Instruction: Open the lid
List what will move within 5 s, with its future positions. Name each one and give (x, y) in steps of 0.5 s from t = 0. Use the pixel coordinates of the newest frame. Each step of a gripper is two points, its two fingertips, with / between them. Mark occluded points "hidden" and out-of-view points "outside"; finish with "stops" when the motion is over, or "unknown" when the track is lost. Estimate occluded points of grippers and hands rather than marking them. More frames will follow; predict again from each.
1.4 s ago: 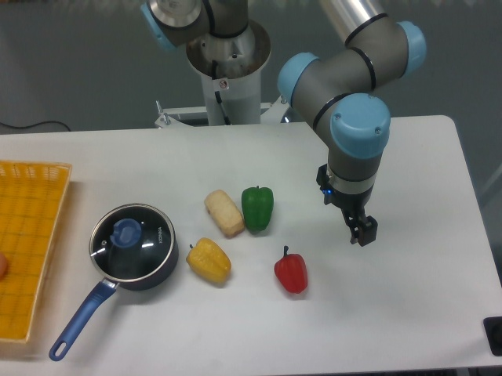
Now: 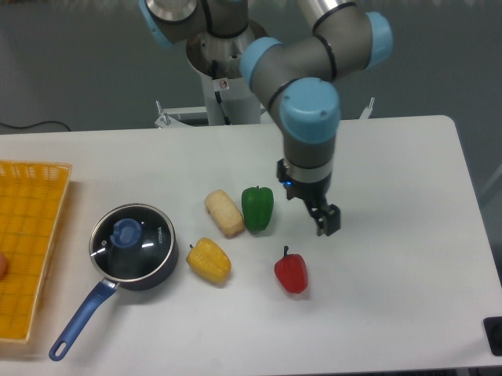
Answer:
gripper: (322, 230)/(293, 198) (279, 224)/(253, 191) (207, 220)/(188, 185) (176, 224)/(163, 187) (154, 234)/(149, 195) (135, 239)/(134, 199) (127, 252)/(126, 212) (129, 253)/(129, 213) (131, 256)/(130, 216) (133, 253)/(131, 222) (133, 251)/(131, 226)

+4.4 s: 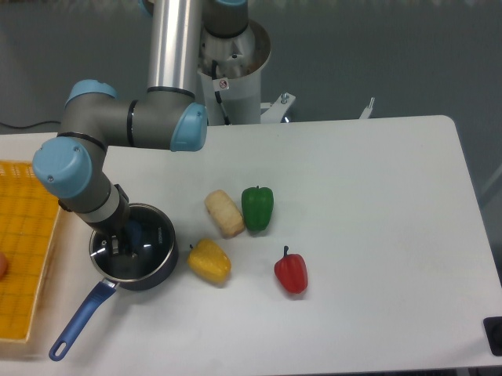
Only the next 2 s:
glass pot lid with blue knob: (132, 242) (131, 241) (132, 240) (148, 233) (178, 222)
gripper: (133, 254)/(131, 221) (133, 252)/(131, 225) (133, 249)/(131, 226) (147, 243)/(143, 220) (197, 224)/(190, 200)

